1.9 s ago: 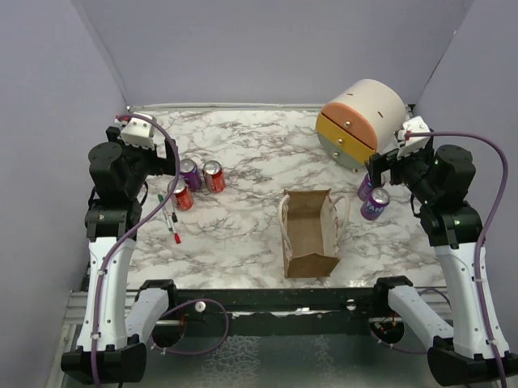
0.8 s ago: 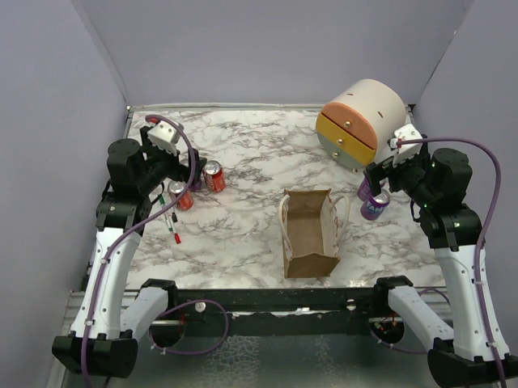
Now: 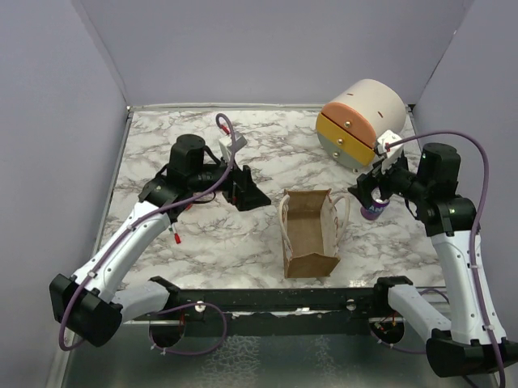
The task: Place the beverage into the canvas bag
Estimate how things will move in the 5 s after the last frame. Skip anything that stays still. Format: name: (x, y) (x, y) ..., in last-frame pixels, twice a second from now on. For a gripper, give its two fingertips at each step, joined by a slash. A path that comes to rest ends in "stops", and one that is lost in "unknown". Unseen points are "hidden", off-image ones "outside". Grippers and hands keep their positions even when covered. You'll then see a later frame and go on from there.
brown canvas bag: (310, 233) (310, 233) (304, 216) (297, 199) stops
purple soda can: (375, 204) (375, 204) (375, 204) (375, 204) (375, 204) (375, 204) (374, 204) (375, 190) (370, 146) (318, 144) (299, 177)
robot's left gripper: (258, 186)/(271, 201) (281, 205)/(289, 214) (277, 188)/(277, 188) (264, 170)/(266, 171) (245, 157)/(266, 171) (216, 144)/(240, 161) (210, 146)/(234, 162) (209, 146)/(233, 161) (209, 146)/(233, 160) (206, 145)/(231, 160) (203, 147)/(228, 161)
robot's right gripper: (349, 187)/(373, 165) (341, 207)/(353, 187) (335, 190)/(335, 189) (328, 166)/(329, 164) (338, 170)/(361, 149) (363, 188)/(391, 177) (368, 202)/(393, 192) (369, 202)/(385, 195) (379, 139)/(398, 127) (312, 148)/(323, 132) (297, 180)/(305, 165)

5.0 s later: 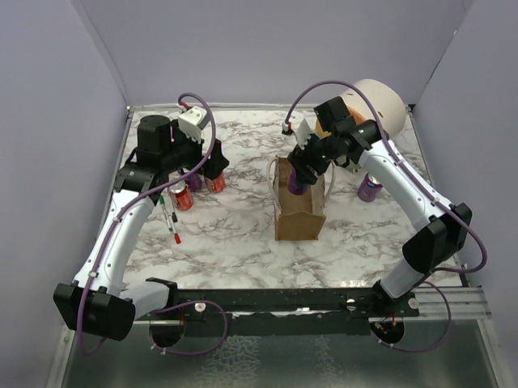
purple soda can: (299, 178) (293, 181) (289, 184) stops
robot's left gripper: (203, 147)/(228, 161) (201, 148)/(227, 163) (200, 149)/(226, 164) (199, 150)/(225, 165) (199, 151)/(225, 167) (199, 151)/(225, 167) (199, 151)/(225, 167) (198, 151)/(224, 166) (195, 150)/(222, 166) (188, 151)/(216, 167) (188, 152)/(216, 168)
robot's right gripper: (296, 180)/(305, 164) (291, 184)/(300, 169) (286, 186)/(295, 173) (284, 186)/(294, 173) (283, 187)/(293, 175) (280, 186)/(292, 172) (279, 182)/(294, 165) (288, 155)/(307, 135) (355, 145)/(384, 132) (365, 176)/(393, 167) (362, 182)/(388, 174)

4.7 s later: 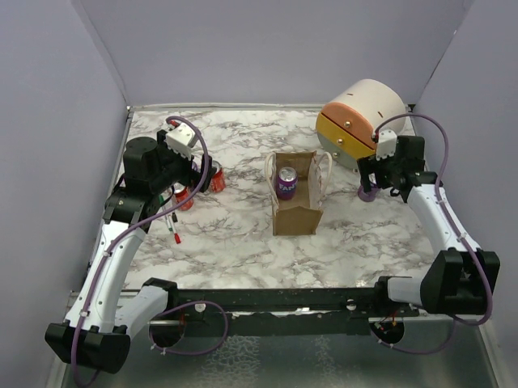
purple soda can: (371, 186) (370, 186) (369, 187) (363, 178) (351, 156) (339, 134) (324, 150) (309, 167) (299, 182) (292, 190) (290, 194)
robot's left gripper: (188, 152)/(216, 168) (188, 153)/(216, 169) (188, 153)/(216, 169) (188, 154)/(216, 170) (189, 153)/(217, 169) (224, 150)/(243, 162) (262, 156)/(274, 164) (264, 168)/(265, 169) (259, 180)/(260, 180) (254, 189)/(254, 189) (252, 187)/(252, 187)
robot's right gripper: (363, 181)/(390, 173) (362, 183)/(387, 175) (363, 185)/(382, 177) (360, 189)/(376, 181) (364, 158)/(381, 147) (342, 135)/(356, 120) (313, 150)/(322, 133) (302, 170)/(307, 151) (297, 185)/(301, 167) (290, 194)/(293, 177) (288, 196)/(292, 179)

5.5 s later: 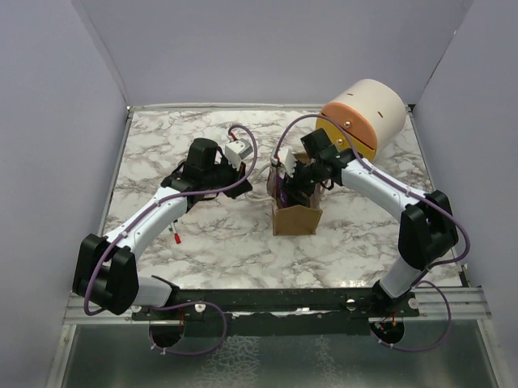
robot's left gripper: (251, 187)/(252, 187) (252, 187)/(253, 187) (252, 187)/(253, 187) (252, 186)/(253, 187) (252, 186)/(252, 187) (252, 186)/(252, 187) (252, 186)/(252, 186) (251, 186)/(252, 186) (250, 186)/(252, 188) (248, 185)/(253, 191) (234, 171)/(246, 189)
robot's right gripper: (287, 202)/(292, 186) (285, 201)/(291, 185) (283, 202)/(290, 187) (281, 201)/(289, 186) (282, 203)/(291, 186) (281, 206)/(292, 185) (278, 194)/(290, 172) (281, 177)/(293, 153) (305, 158)/(321, 132) (322, 177)/(337, 157) (325, 177)/(338, 164)

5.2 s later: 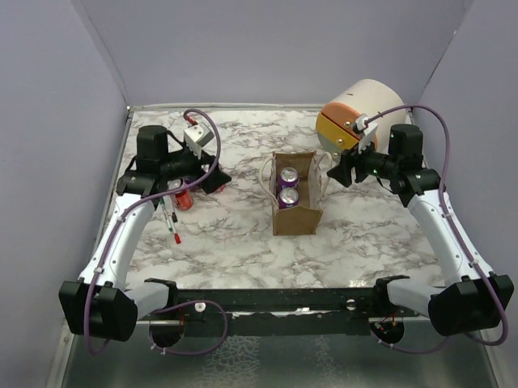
red cola can: (214, 176) (214, 176) (214, 176) (214, 176) (214, 177) (224, 154) (240, 121) (273, 111) (301, 127) (303, 149) (305, 168)
robot's left gripper: (208, 157)/(226, 173) (172, 154)/(197, 166) (200, 147)/(217, 166) (207, 159)/(223, 177) (210, 167)/(221, 179) (213, 163)/(224, 177) (224, 112)/(238, 131) (256, 95)/(268, 118) (287, 108)/(296, 129) (301, 124)/(309, 145) (299, 152)/(306, 170)
robot's right gripper: (329, 170)/(342, 160) (335, 168)/(344, 163) (336, 168)/(343, 164) (336, 169)/(341, 165) (335, 169)/(339, 166) (334, 170)/(338, 168) (334, 172)/(337, 170) (334, 173)/(336, 171) stops

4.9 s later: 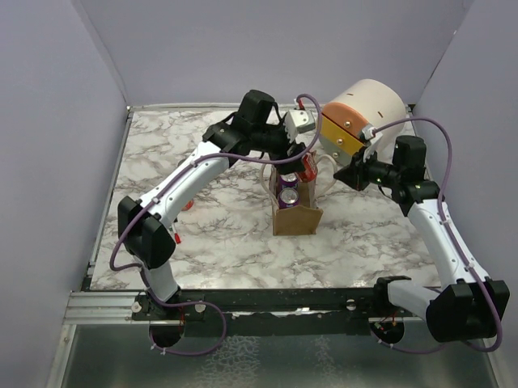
red cola can: (303, 165) (307, 175) (308, 185) (308, 190) (307, 193) (307, 195) stops
robot's left gripper: (298, 149)/(305, 168) (303, 160)/(308, 179) (305, 171)/(309, 189) (307, 174)/(310, 191) (308, 175)/(308, 193) (308, 176)/(307, 194) (307, 181)/(307, 198) (307, 181)/(307, 198) (309, 178)/(309, 198) (309, 174)/(310, 199) (309, 161)/(309, 189)

